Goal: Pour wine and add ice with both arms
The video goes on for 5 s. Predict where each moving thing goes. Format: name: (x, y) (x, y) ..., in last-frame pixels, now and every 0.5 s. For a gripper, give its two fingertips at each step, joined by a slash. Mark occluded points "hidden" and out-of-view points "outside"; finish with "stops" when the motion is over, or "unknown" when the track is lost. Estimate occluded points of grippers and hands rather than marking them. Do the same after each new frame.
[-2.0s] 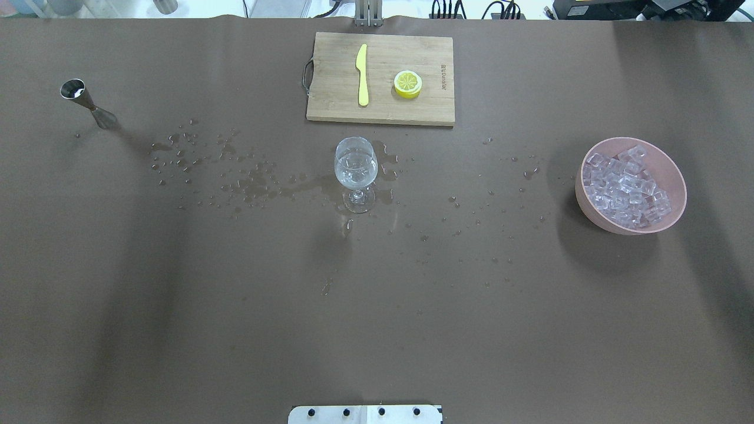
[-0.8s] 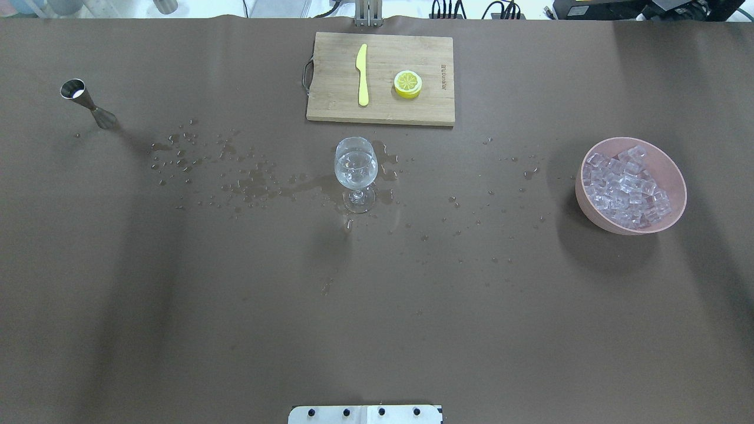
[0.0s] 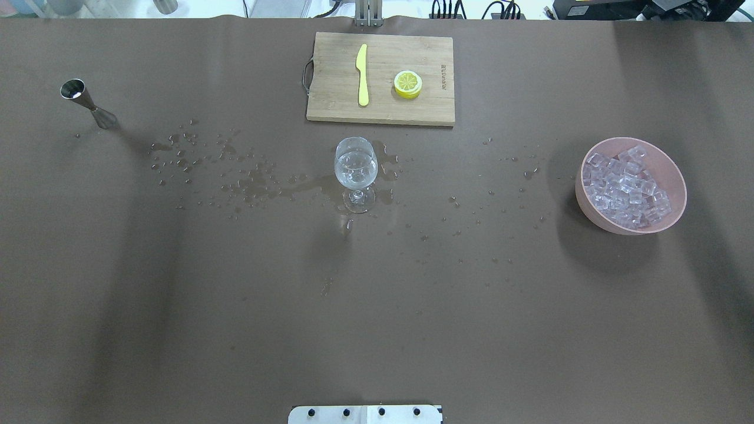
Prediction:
robot's left gripper: outside outside outside outside outside outside/(8, 115) outside/(32, 106) (28, 105)/(63, 115) (48, 102)/(88, 111) (53, 99)/(94, 106) (61, 96)/(101, 99)

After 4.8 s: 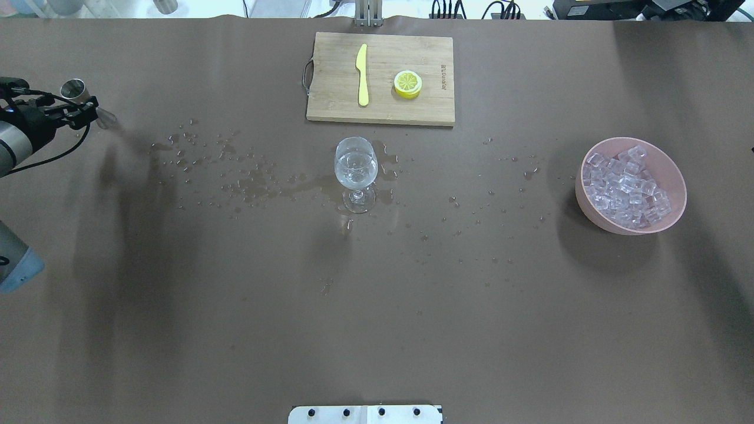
steel jigger: (89, 105) (89, 105) (89, 105) (91, 104) (100, 96) (115, 75) (182, 86) (254, 100) (280, 108) (302, 116) (324, 123)
robot's left gripper: (57, 97)/(98, 100) (69, 101)/(109, 102) (76, 100)/(115, 101) (82, 99)/(117, 100) (101, 91)/(113, 92) (124, 69)/(136, 72) (164, 66)/(176, 69) (257, 90)/(271, 98) (312, 120)/(325, 130) (324, 113)/(335, 125) (328, 106)/(336, 119)

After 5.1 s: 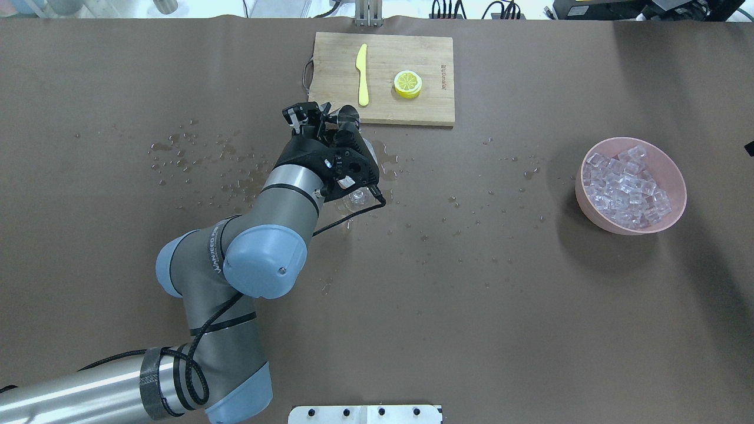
steel jigger: (328, 125) (320, 126) (316, 125) (313, 123) (309, 121) (313, 114) (275, 103) (209, 90) (143, 78) (99, 96) (72, 115)
robot's left gripper: (328, 106)/(335, 119) (322, 110)/(327, 124) (320, 111)/(323, 125) (320, 107)/(321, 122) (315, 107)/(314, 122) (317, 103)/(317, 118) (279, 85)/(290, 98) (206, 82)/(221, 87) (142, 70)/(155, 72) (101, 93)/(113, 94) (78, 111)/(90, 113)
robot's right gripper: (749, 152)/outside (746, 152)/outside (745, 151)/outside (745, 151)/outside (745, 151)/outside (743, 150)/outside (741, 145)/outside (738, 141)/outside (728, 140)/outside (721, 139)/outside (720, 137)/outside

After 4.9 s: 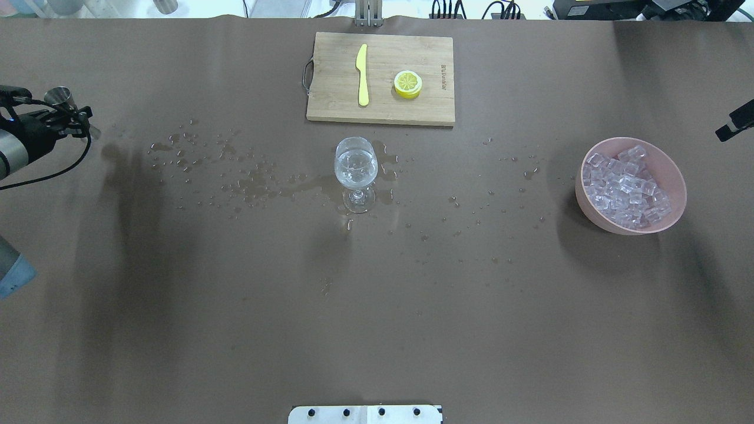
steel jigger: (73, 114) (66, 125) (67, 134) stops
robot's left gripper: (80, 109)/(92, 111) (67, 119)/(79, 120) (51, 120)/(84, 125) (29, 131)/(71, 137) (10, 170)/(47, 176) outside outside stops
robot's right gripper: (720, 138)/outside (720, 137)/outside (717, 136)/(753, 131) (714, 132)/(750, 127) (698, 121)/(735, 116) (650, 123)/(690, 116) (634, 161)/(672, 153) (621, 177)/(658, 168) (615, 189)/(649, 179) (613, 192)/(640, 183) (616, 189)/(630, 185)

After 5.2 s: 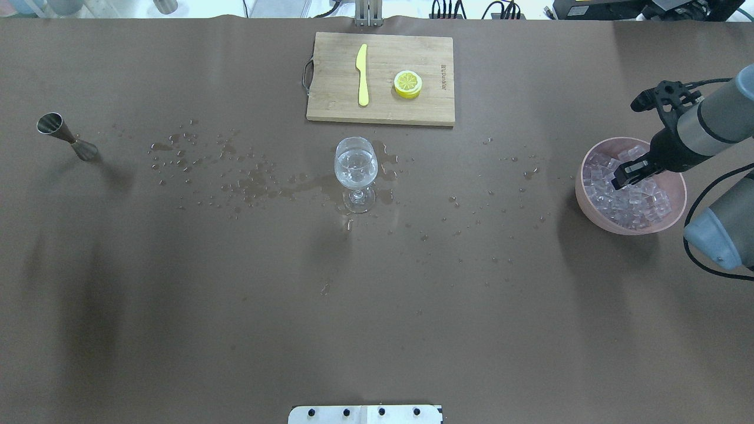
clear ice cube: (619, 186) (554, 169) (461, 162) (386, 154) (356, 158) (356, 168) stops
robot's right gripper: (615, 185)/(628, 181) (576, 160)/(592, 156) (432, 164)/(450, 165) (352, 151)/(370, 154) (347, 150)/(366, 153) (338, 148)/(376, 155) (364, 143)/(415, 153) (516, 141)/(565, 143) (656, 149)/(703, 139) (744, 153)/outside outside

